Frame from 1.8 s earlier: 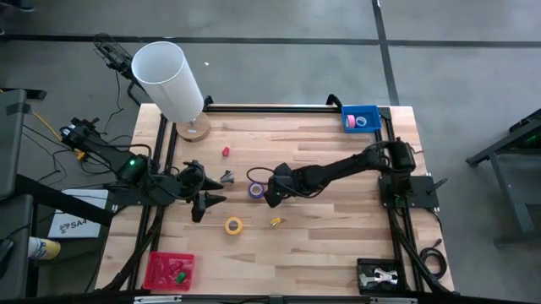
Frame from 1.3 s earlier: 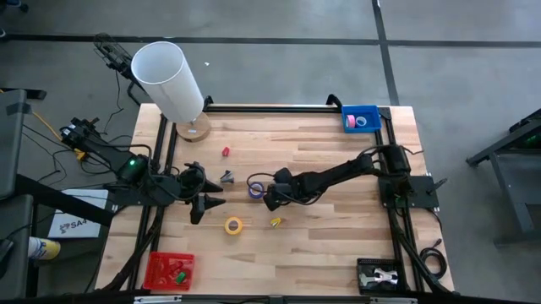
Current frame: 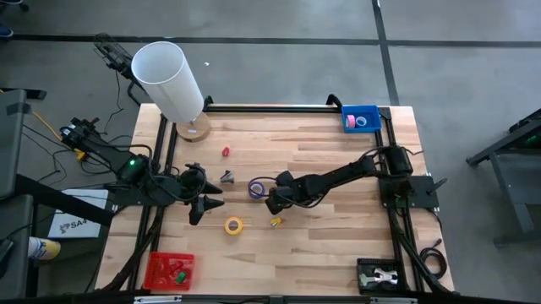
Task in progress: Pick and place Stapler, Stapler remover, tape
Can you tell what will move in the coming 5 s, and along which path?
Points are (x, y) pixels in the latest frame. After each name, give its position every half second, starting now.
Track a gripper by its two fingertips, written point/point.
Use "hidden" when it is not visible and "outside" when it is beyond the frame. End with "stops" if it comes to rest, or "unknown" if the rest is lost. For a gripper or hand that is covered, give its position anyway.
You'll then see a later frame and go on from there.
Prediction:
red mini stapler: hidden hidden hidden hidden hidden hidden (264, 204) (254, 201) (252, 198) (251, 195) (249, 192)
robot's left gripper: (223, 192)/(225, 202) (223, 192)/(225, 203) (223, 192)/(225, 203) (223, 192)/(225, 203) (223, 192)/(225, 203) (223, 192)/(225, 202) (224, 190)/(226, 200) (238, 192)/(240, 204) (244, 189)/(245, 202) stops
robot's right gripper: (278, 201)/(286, 196) (275, 198)/(282, 194) (277, 197)/(282, 193) (279, 195)/(282, 194) (279, 198)/(282, 197) (277, 206)/(278, 204) (264, 210)/(264, 208) (254, 203)/(254, 200) (255, 203)/(254, 200) (252, 199)/(251, 195) (251, 197)/(250, 193)

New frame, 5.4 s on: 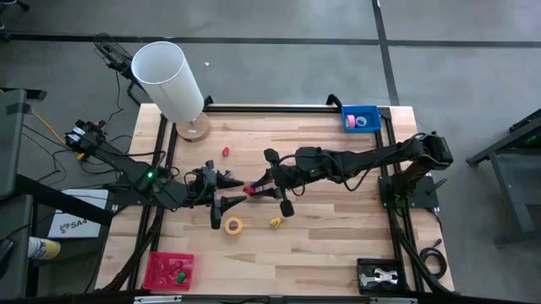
robot's left gripper: (244, 183)/(247, 196) (251, 181)/(254, 194) (251, 183)/(253, 194) (252, 189)/(253, 193) (252, 189)/(252, 192) (252, 189)/(252, 192) (252, 190)/(252, 193) (247, 188)/(247, 191) (214, 216)/(214, 219) (184, 242)/(184, 245) (181, 255)/(182, 258)
robot's right gripper: (250, 195)/(249, 191) (250, 195)/(249, 191) (250, 195)/(249, 191) (251, 195)/(250, 191) (251, 195)/(249, 190) (251, 197)/(250, 189) (252, 195)/(251, 182) (257, 191)/(257, 179) (260, 191)/(260, 179) (260, 188)/(260, 176) (259, 185)/(260, 174)

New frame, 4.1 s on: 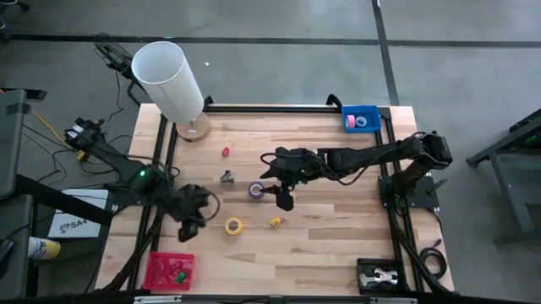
robot's left gripper: (205, 222)/(205, 225) (181, 246)/(182, 249) (182, 258)/(184, 260) (184, 263)/(186, 266) (183, 264)/(186, 268) (179, 265)/(185, 276) (184, 258)/(190, 268) stops
robot's right gripper: (260, 190)/(260, 179) (259, 187)/(260, 175) (259, 185)/(260, 174) (259, 186)/(261, 174) (268, 190)/(269, 178) (273, 196)/(271, 184) (281, 212)/(276, 201) (278, 223)/(274, 212) (277, 229)/(271, 219) (278, 230)/(273, 220) (278, 227)/(275, 221)

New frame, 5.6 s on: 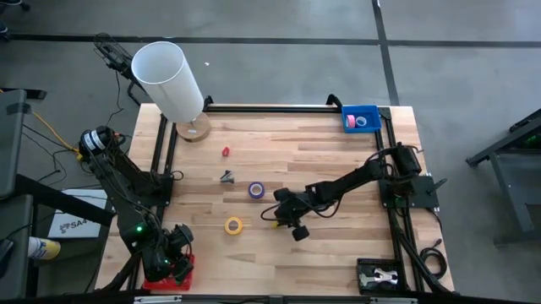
yellow mini stapler: (276, 223) (266, 223) (249, 220) (241, 218) (240, 215) stops
robot's left gripper: (184, 258)/(190, 267) (187, 256)/(193, 265) (215, 231)/(218, 244) (230, 215)/(234, 228) (235, 212)/(238, 226) (235, 209)/(239, 222) (236, 206)/(240, 219) (236, 207)/(239, 217) stops
robot's right gripper: (277, 225)/(276, 223) (266, 225)/(265, 223) (251, 223)/(250, 220) (241, 220)/(240, 217) (243, 217)/(242, 215) (244, 215)/(244, 212) (240, 214)/(240, 211) stops

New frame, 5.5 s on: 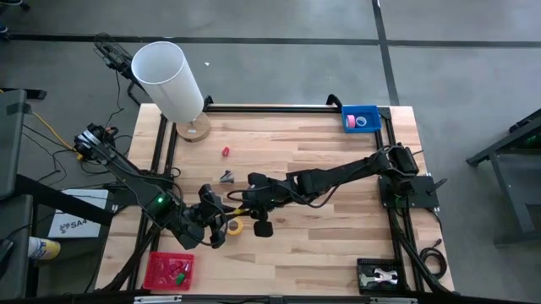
yellow mini stapler: (238, 211) (238, 212) (238, 213) (210, 244) (183, 265) (173, 269) hidden hidden hidden hidden hidden
robot's left gripper: (237, 211)/(238, 214) (237, 211)/(238, 214) (235, 213)/(236, 216) (207, 244)/(207, 247) (179, 264)/(179, 267) (167, 267)/(168, 270) (160, 267)/(161, 270) (159, 262)/(162, 267) (158, 261)/(163, 270) (158, 259)/(164, 269) (166, 242)/(173, 251)
robot's right gripper: (238, 213)/(238, 210) (239, 214)/(238, 210) (240, 216)/(239, 209) (244, 213)/(244, 206) (244, 213)/(244, 205) (244, 210)/(244, 203) (244, 208)/(244, 201) (244, 208)/(244, 201) (244, 209)/(244, 201) (245, 207)/(245, 200) (255, 202)/(256, 195)

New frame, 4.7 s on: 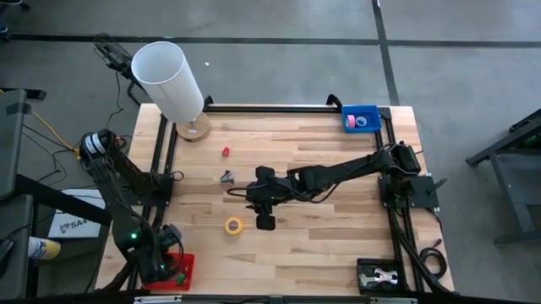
robot's left gripper: (161, 254)/(167, 263) (173, 232)/(180, 240) (200, 200)/(207, 209) (211, 176)/(217, 185) (218, 178)/(222, 187) (217, 177)/(221, 186) (215, 178)/(219, 187) (215, 177)/(220, 186) (218, 174)/(222, 182) (222, 171)/(225, 180) (225, 172)/(227, 179)
robot's right gripper: (246, 207)/(246, 200) (261, 199)/(262, 192) (278, 183)/(277, 177) (289, 166)/(288, 161) (303, 170)/(301, 166) (305, 159)/(303, 154) (310, 151)/(308, 146) stops

